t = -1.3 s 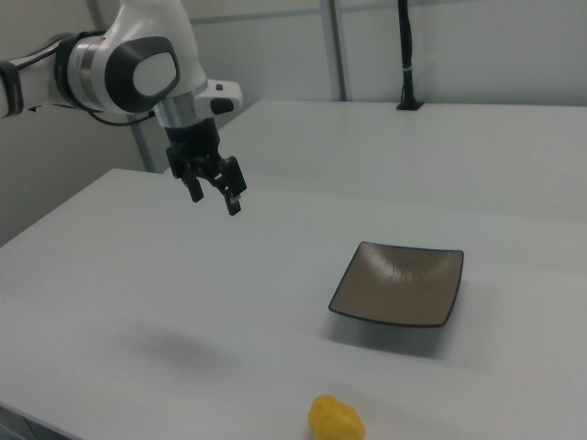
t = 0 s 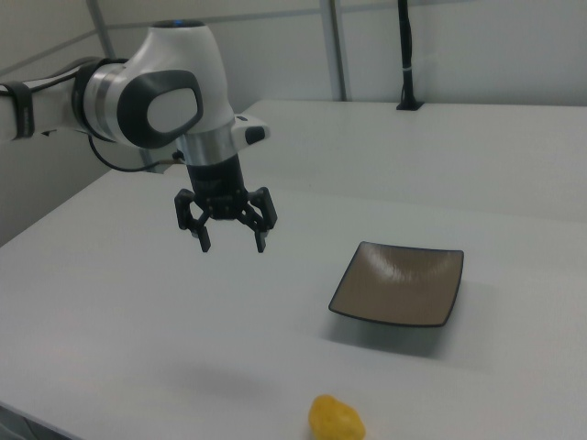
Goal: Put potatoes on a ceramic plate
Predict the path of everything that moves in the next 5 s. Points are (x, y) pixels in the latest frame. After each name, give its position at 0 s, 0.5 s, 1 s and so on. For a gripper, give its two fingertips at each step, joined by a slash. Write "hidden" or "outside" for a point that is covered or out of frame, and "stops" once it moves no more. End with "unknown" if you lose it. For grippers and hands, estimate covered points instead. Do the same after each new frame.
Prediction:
yellow potato: (337, 422) (337, 422) (337, 422) (337, 422) (337, 422) (338, 410) (344, 346) (366, 317) (393, 300) (406, 289) (399, 288)
gripper: (261, 250)/(211, 250) (308, 296)/(251, 308) (354, 366)/(300, 388) (355, 396)/(303, 417) (358, 419)/(310, 438) (355, 424)/(320, 438) (367, 353)/(329, 364) (385, 282)/(350, 280) (394, 277)/(351, 267) (384, 277)/(342, 263) (309, 252)/(274, 232)

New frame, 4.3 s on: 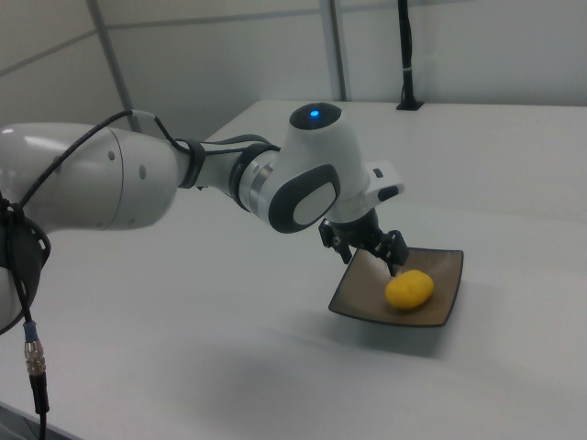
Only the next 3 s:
yellow potato: (409, 290) (402, 289) stops
gripper: (395, 273)/(352, 262) (343, 268)/(303, 250) (259, 236)/(231, 218) (213, 225)/(182, 216) (234, 223)/(200, 214) (237, 224)/(202, 212) (238, 222)/(203, 210)

